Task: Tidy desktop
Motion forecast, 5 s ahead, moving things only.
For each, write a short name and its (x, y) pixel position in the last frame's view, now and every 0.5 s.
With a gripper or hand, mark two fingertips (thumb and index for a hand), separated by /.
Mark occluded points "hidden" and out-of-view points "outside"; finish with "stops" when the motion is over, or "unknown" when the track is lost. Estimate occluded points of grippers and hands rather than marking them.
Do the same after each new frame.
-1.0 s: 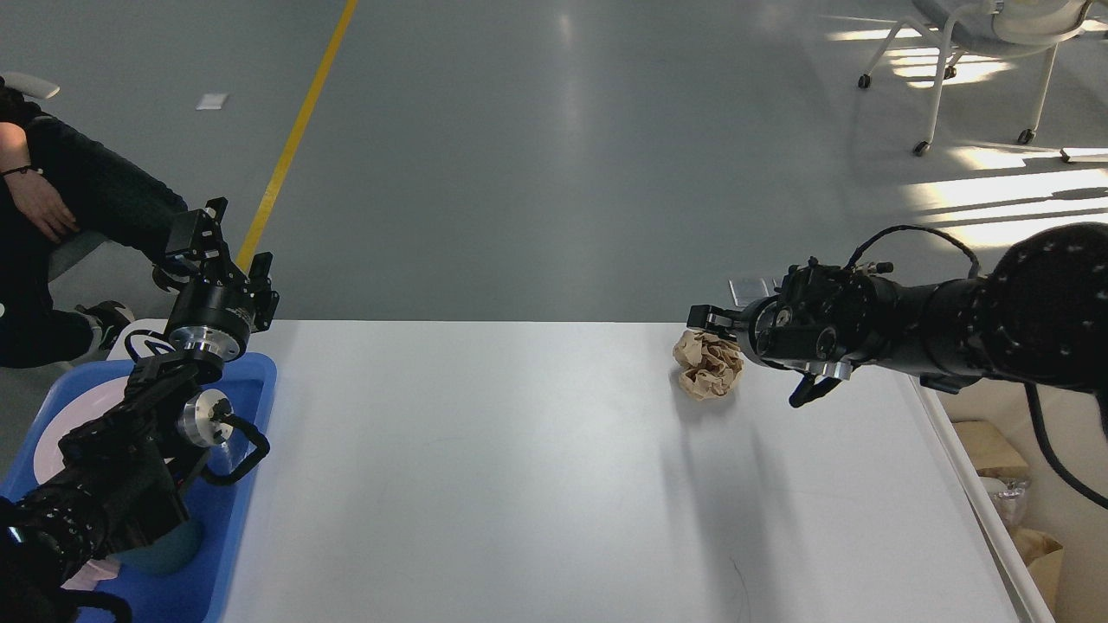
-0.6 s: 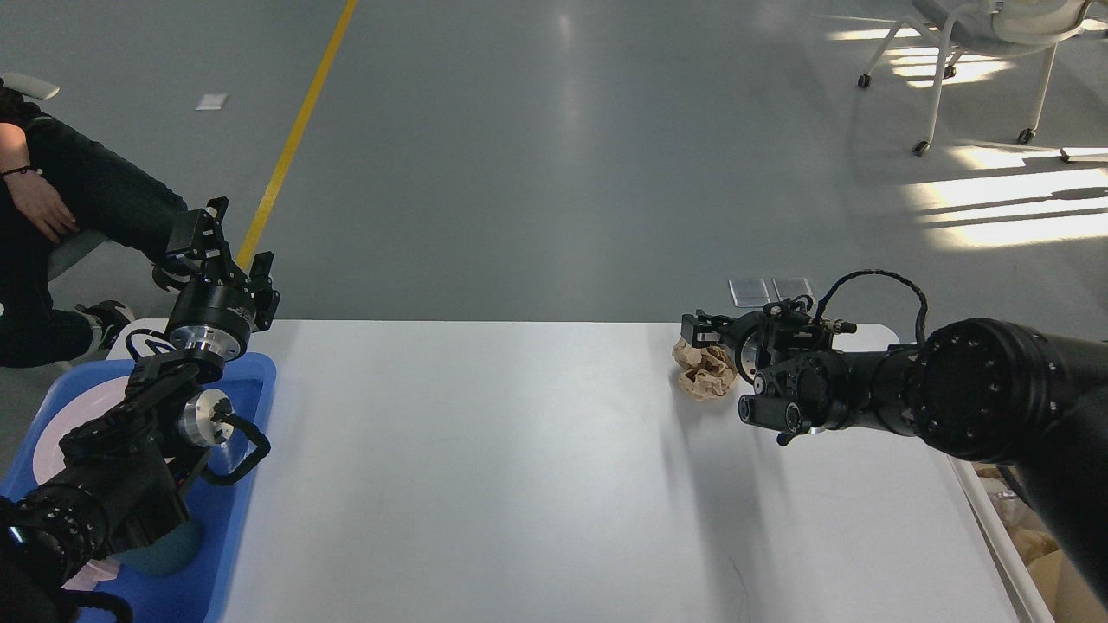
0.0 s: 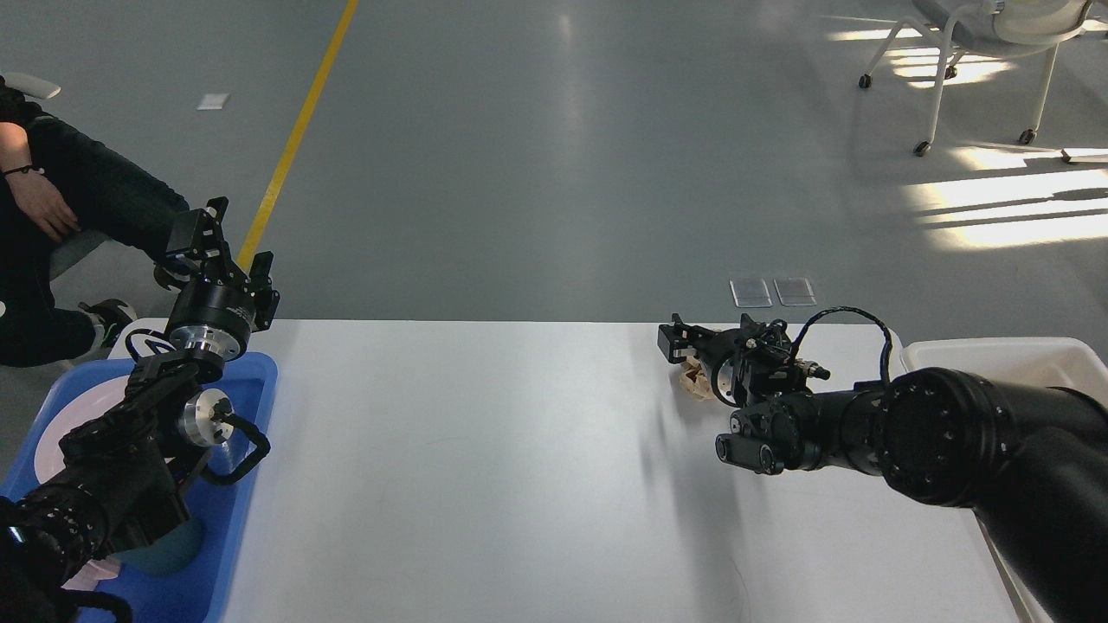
crumpled brown paper ball: (708, 363) (708, 363) (708, 363) (708, 363) (708, 363) (706, 355) (780, 273) (845, 185) (1006, 243) (983, 453) (983, 450)
human hand: (74, 220)/(67, 235) (74, 220)/(67, 235) (74, 220)/(67, 235) (74, 220)/(67, 235) (74, 220)/(67, 235) (75, 220)/(68, 235) (76, 218)/(71, 234) (79, 215)/(75, 229) (81, 210)/(78, 225) (90, 204)/(85, 220) (104, 197)/(97, 211)
robot's right gripper: (678, 315)/(738, 315) (668, 332)/(716, 329) (678, 330)/(716, 328) (682, 331)/(712, 330) (691, 333)/(701, 333) (695, 321)/(695, 321) (793, 208)/(799, 208) (875, 93)/(881, 94) (1070, 203)/(1082, 206) (1090, 331)/outside (998, 348)/(1057, 398)

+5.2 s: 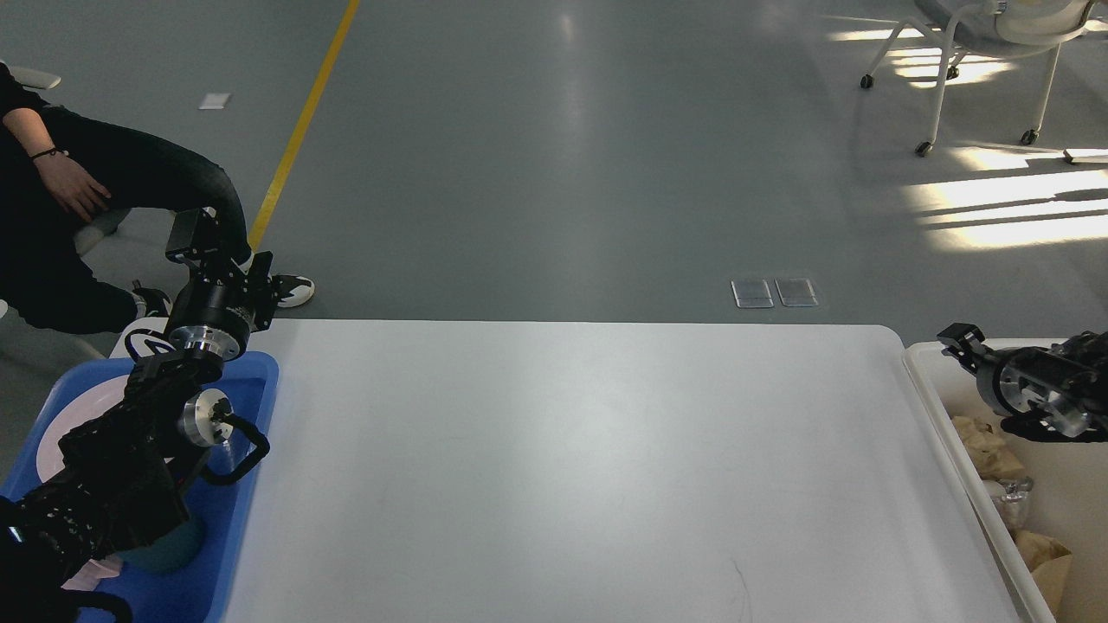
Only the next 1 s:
human hand: (109, 194)/(102, 208) (136, 184)/(128, 198) (148, 178)/(140, 194)
robot's right gripper: (948, 340)/(992, 396) (906, 203)/(896, 271) (898, 113)/(840, 172)

